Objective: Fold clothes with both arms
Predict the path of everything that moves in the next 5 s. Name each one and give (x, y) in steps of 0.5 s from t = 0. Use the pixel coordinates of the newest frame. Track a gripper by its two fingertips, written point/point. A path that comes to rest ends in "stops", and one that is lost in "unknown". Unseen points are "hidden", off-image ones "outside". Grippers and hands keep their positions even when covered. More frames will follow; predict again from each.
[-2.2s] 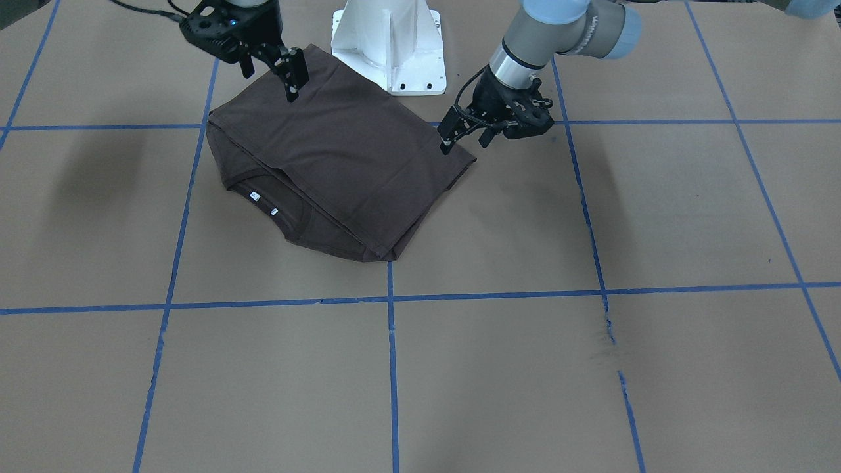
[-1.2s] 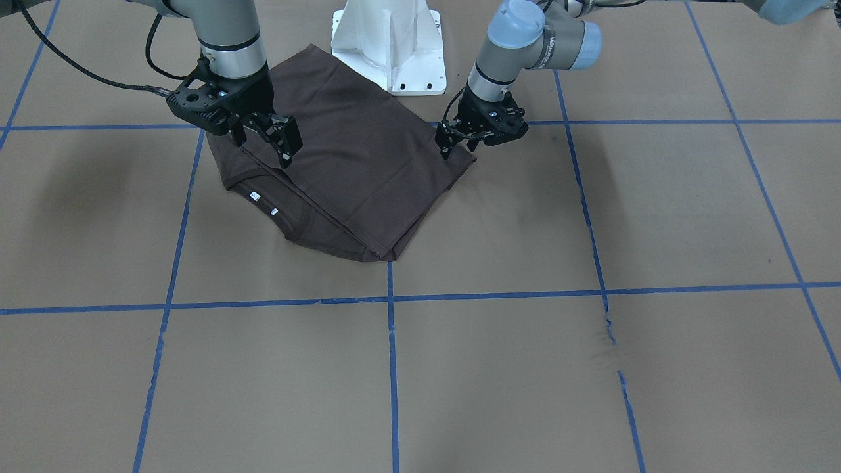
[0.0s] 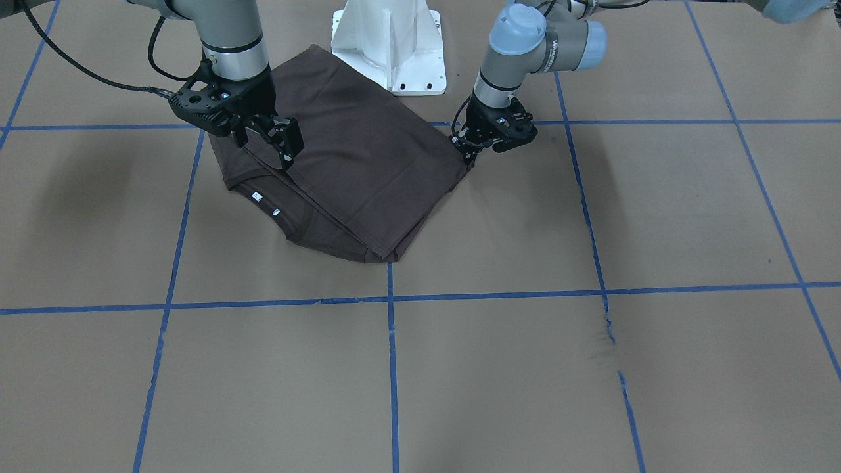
dark brown T-shirt: (340, 158) (358, 187) (375, 217) (394, 250) (406, 272) stops
robot's left gripper: (470, 165)/(469, 165) (488, 187)/(487, 187) (502, 267)/(502, 267) (502, 362)/(501, 362) (520, 358)/(496, 365) (519, 313)/(496, 318) (510, 284)/(488, 288) stops
robot's right gripper: (287, 167)/(245, 147) (287, 166)/(246, 146) (289, 164)/(247, 145) (297, 159)/(255, 141) (326, 152)/(285, 136) (350, 169)/(314, 154) (354, 173)/(320, 157) (354, 165)/(324, 152) (354, 163)/(327, 151) (348, 162)/(334, 156) (342, 161)/(340, 160)

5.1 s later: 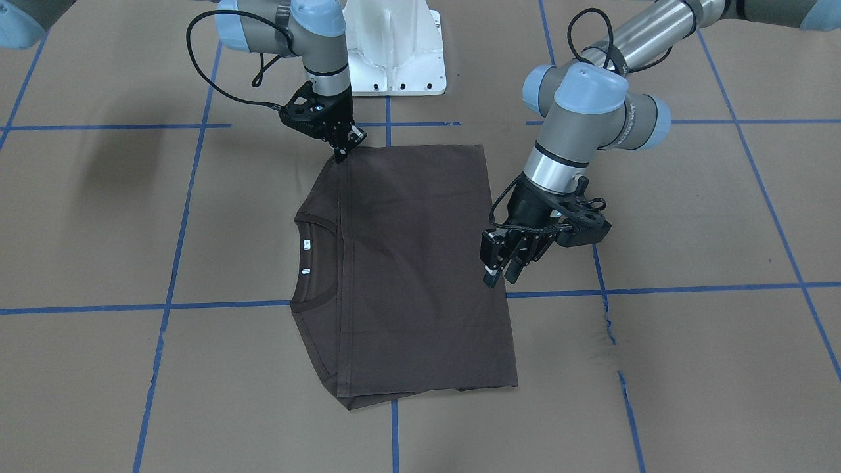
robot's left gripper: (509, 282)/(489, 286) (509, 282)/(489, 286) (509, 282)/(489, 286) (509, 282)/(489, 286) (509, 282)/(489, 286) (509, 281)/(490, 285) (518, 250)/(499, 253) (485, 197)/(468, 201) (482, 164)/(465, 170) (485, 148)/(468, 154) (482, 143)/(466, 149)
robot's right gripper: (341, 160)/(341, 160) (345, 159)/(338, 156) (350, 162)/(331, 153) (347, 163)/(332, 156) (342, 162)/(336, 159) (340, 159)/(340, 159) (337, 148)/(337, 148) (330, 138)/(330, 138) stops

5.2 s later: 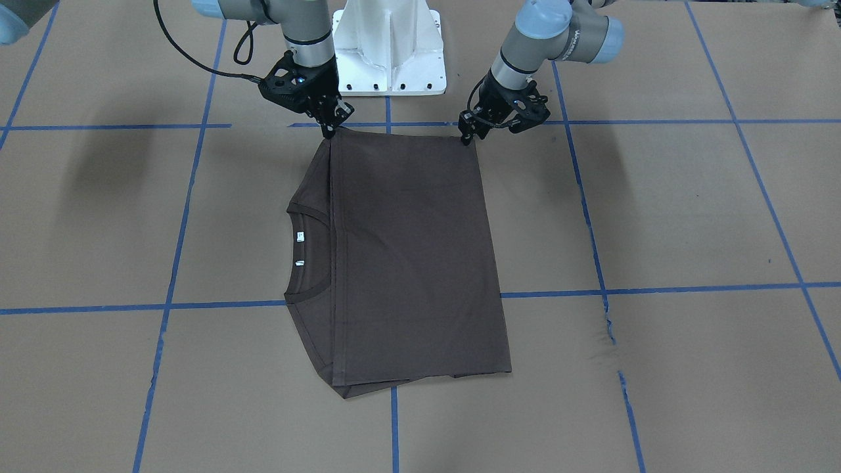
dark brown T-shirt: (399, 261) (399, 261) (399, 261) (397, 248) (393, 221) (389, 196) (390, 207) (392, 231) (393, 243) stops
robot's left gripper: (479, 139)/(464, 145) (475, 136)/(461, 140) (472, 141)/(464, 143) (469, 145)/(469, 145) (458, 93)/(458, 93) (450, 85)/(450, 85) (465, 130)/(465, 130) (475, 204)/(475, 204) (514, 293)/(489, 299) (539, 294)/(495, 303) (552, 281)/(507, 286)
robot's right gripper: (329, 137)/(329, 137) (329, 137)/(329, 137) (329, 138)/(329, 138) (329, 138)/(329, 138) (321, 106)/(321, 106) (310, 106)/(310, 106) (322, 167)/(322, 167) (338, 229)/(338, 229) (353, 316)/(336, 306) (348, 345)/(303, 320) (343, 348)/(295, 326)

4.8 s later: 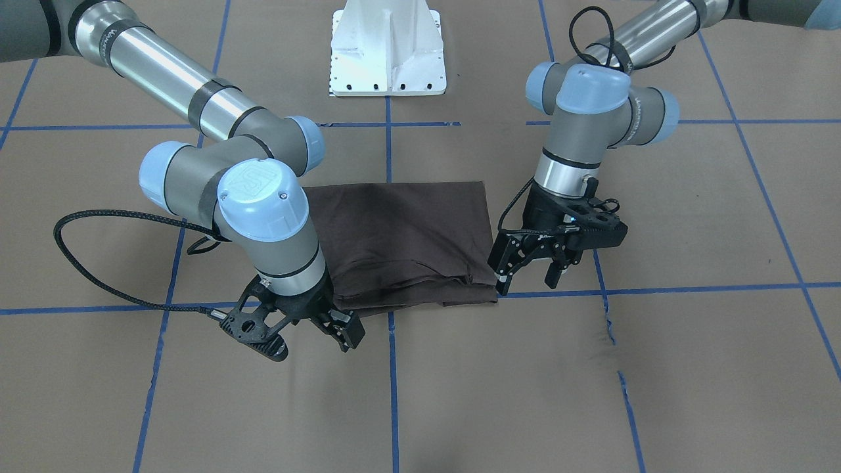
robot's left gripper: (551, 284)/(506, 289) (552, 279)/(507, 284) (584, 276)/(537, 277) (716, 284)/(661, 274) outside/(810, 234) outside outside outside outside outside outside
robot's right gripper: (344, 346)/(298, 323) (348, 345)/(298, 325) (309, 334)/(258, 318) (167, 325)/(112, 320) outside outside outside outside outside outside outside

